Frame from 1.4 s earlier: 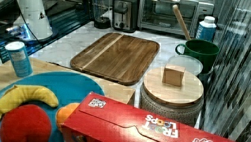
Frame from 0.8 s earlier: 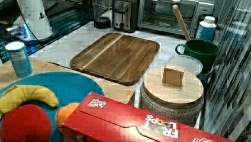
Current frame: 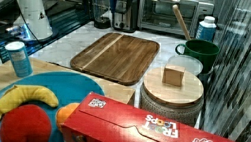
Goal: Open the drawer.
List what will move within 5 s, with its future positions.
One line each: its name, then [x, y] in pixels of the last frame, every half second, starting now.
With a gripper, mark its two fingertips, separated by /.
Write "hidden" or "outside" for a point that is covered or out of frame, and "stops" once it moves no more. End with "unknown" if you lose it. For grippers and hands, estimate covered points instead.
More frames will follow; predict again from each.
wooden drawer with black handle: [59, 100] [59, 100] [59, 100] [59, 100] [59, 100] [59, 100] [59, 100] [59, 100] [59, 100] [61, 97] [71, 89]
robot gripper: [113, 14]/[128, 9] [104, 27]/[120, 21] [95, 40]/[111, 33] [89, 53]/[105, 45] [94, 67]/[108, 58] [88, 72]/[103, 66] [85, 75]/[100, 71] [83, 76]/[99, 71] [82, 76]/[98, 72] [85, 75]/[102, 71] [96, 68]/[111, 65]

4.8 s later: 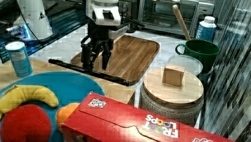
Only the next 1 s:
wooden drawer with black handle: [63, 96] [83, 78] [95, 67]
robot gripper: [87, 73]/[104, 70] [108, 61]/[120, 58] [121, 53]/[129, 50]

